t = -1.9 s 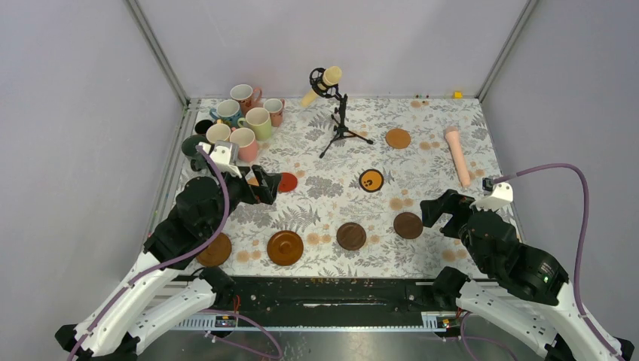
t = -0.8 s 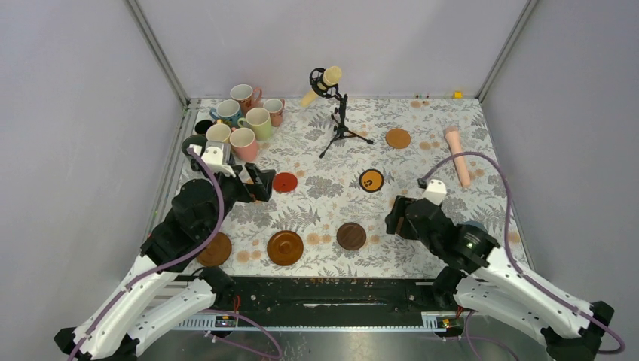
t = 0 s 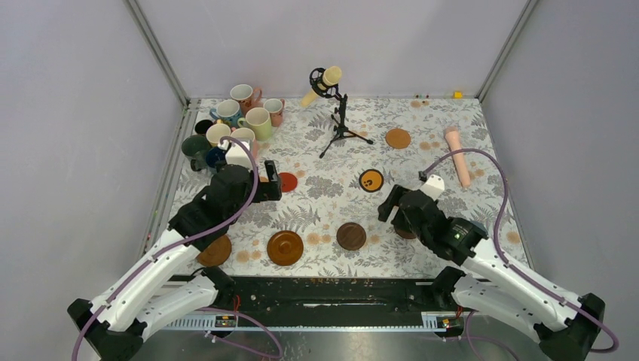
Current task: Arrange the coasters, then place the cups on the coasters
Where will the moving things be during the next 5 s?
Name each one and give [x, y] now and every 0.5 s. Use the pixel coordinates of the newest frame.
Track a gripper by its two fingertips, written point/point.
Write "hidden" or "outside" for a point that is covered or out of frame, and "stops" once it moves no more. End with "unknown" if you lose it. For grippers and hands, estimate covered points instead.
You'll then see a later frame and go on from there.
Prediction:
blue round coaster: [472, 232] hidden hidden [472, 232] [470, 228] [465, 217] [464, 216] [464, 216] [462, 215] [453, 212] [441, 204]
robot's right gripper: [380, 207]/[404, 215] [434, 202]/[451, 226] [467, 212]/[475, 240] [477, 224]/[484, 251] [474, 223]/[480, 242] [461, 218]/[465, 230] [462, 211]/[472, 235] [469, 204]/[481, 227] [468, 202]/[479, 221] [460, 200]/[469, 217] [442, 196]/[454, 212]

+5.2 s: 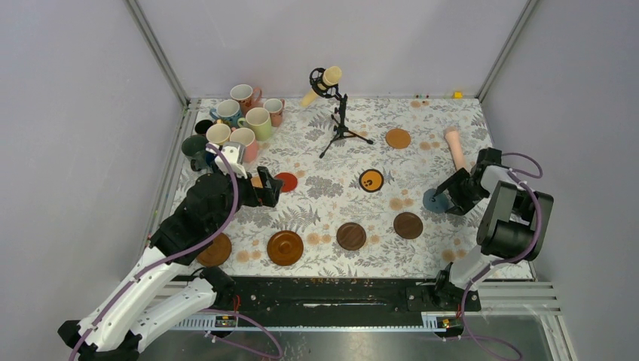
blue round coaster: [436, 200] [429, 191] stops
robot's right gripper: [435, 196]/[447, 211] [420, 191]/[432, 203] [430, 179]/[449, 192] [425, 182]/[444, 195] [420, 181]/[435, 192] [413, 182]/[431, 192] [428, 183]/[447, 193] [427, 180]/[445, 190] [428, 181]/[440, 192] [431, 178]/[439, 187] [434, 181]/[441, 189]

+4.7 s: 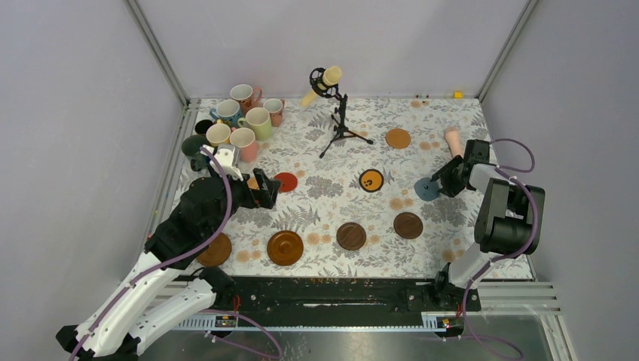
blue round coaster: [427, 188] [427, 188] [427, 188] [427, 188] [426, 188] [420, 186] [409, 183] [402, 182] stops
robot's right gripper: [432, 180]/[440, 190] [434, 182]/[441, 190] [434, 181]/[441, 190] [434, 180]/[442, 189] [436, 181]/[445, 191] [429, 179]/[437, 189] [416, 179]/[424, 187] [405, 181]/[413, 189] [403, 159]/[412, 169] [393, 157]/[400, 166] [395, 164]/[403, 173]

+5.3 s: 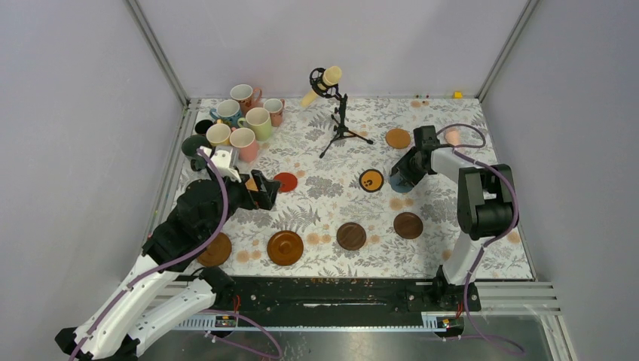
robot's right gripper: [392, 175]/[401, 183] [396, 154]/[404, 163] [395, 157]/[403, 165] [394, 152]/[403, 159] [406, 148]/[410, 146] [407, 165]/[409, 161] [406, 170]/[407, 167] [402, 180]/[403, 178] [393, 150]/[398, 146] [373, 154]/[384, 156] [368, 161]/[378, 165]

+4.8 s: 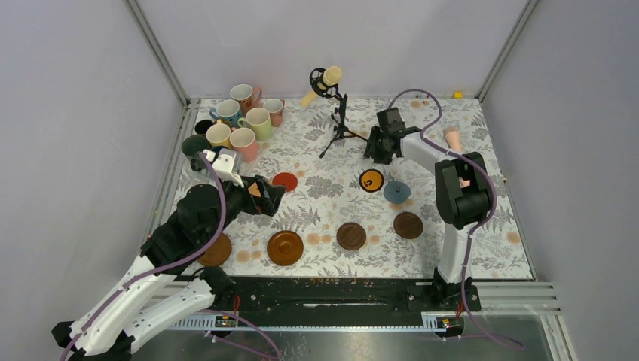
orange coaster with black rim: [371, 180] [370, 183] [368, 186] [366, 189] stops
tan cork coaster: hidden hidden hidden hidden hidden [397, 139] [397, 139] [397, 141] [394, 150] [387, 161] [384, 167]
robot's right gripper: [366, 157]/[375, 160] [368, 163]/[378, 167] [365, 166]/[374, 170] [361, 172]/[370, 176] [366, 168]/[377, 172] [395, 122]/[405, 128] [393, 130]/[403, 137] [390, 135]/[398, 141] [386, 146]/[393, 152] [374, 159]/[382, 165] [369, 162]/[377, 168]

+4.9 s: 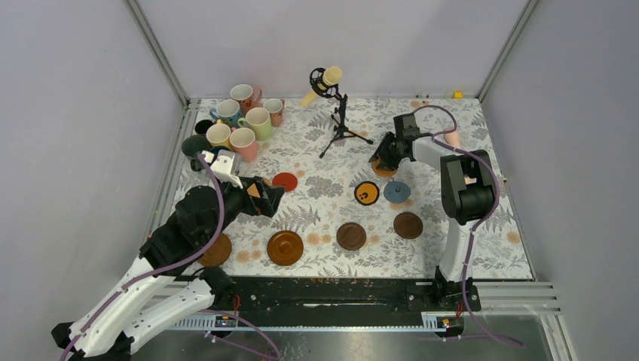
robot's left gripper: [255, 179]/[284, 187] [255, 179]/[284, 187] [256, 179]/[285, 187] [256, 179]/[286, 182] [271, 159]/[299, 157] [269, 174]/[290, 171] [270, 177]/[288, 173] [272, 179]/[289, 175] [279, 183]/[296, 180] [291, 186]/[307, 184] [275, 174]/[294, 171]
robot's right gripper: [370, 161]/[378, 167] [368, 164]/[376, 169] [368, 160]/[377, 165] [370, 172]/[380, 174] [388, 195]/[400, 196] [388, 207]/[402, 206] stops

